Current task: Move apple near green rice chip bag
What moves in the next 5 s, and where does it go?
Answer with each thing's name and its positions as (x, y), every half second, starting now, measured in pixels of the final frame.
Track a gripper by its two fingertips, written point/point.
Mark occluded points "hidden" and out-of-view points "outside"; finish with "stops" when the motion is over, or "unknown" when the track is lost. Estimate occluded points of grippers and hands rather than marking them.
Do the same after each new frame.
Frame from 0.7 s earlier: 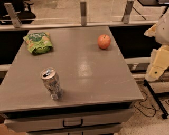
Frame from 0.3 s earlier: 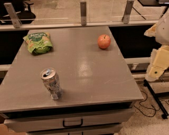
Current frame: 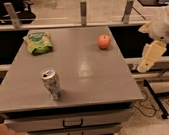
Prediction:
red apple: (104, 42) (104, 42) (104, 42) (104, 42) (104, 42) (102, 40) (102, 38) (98, 38) (87, 39) (73, 41) (65, 44)
robot gripper with yellow fingers: (141, 70)/(139, 30) (123, 55)/(127, 24) (112, 50)/(117, 26) (104, 49)/(108, 33) (101, 48)/(104, 37) (100, 45)/(101, 38) (99, 44)/(100, 36) (95, 44)/(96, 36) (84, 46)/(86, 36) (71, 49)/(72, 39) (63, 51)/(65, 41)

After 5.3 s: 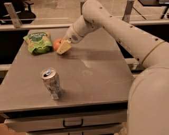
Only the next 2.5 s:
red apple: (60, 46) (59, 46) (57, 46) stops
robot gripper with yellow fingers: (58, 53)/(59, 43) (57, 53)/(58, 43) (55, 53)/(57, 44) (54, 55)/(57, 41) (60, 51)/(63, 36) (68, 45)/(72, 31)

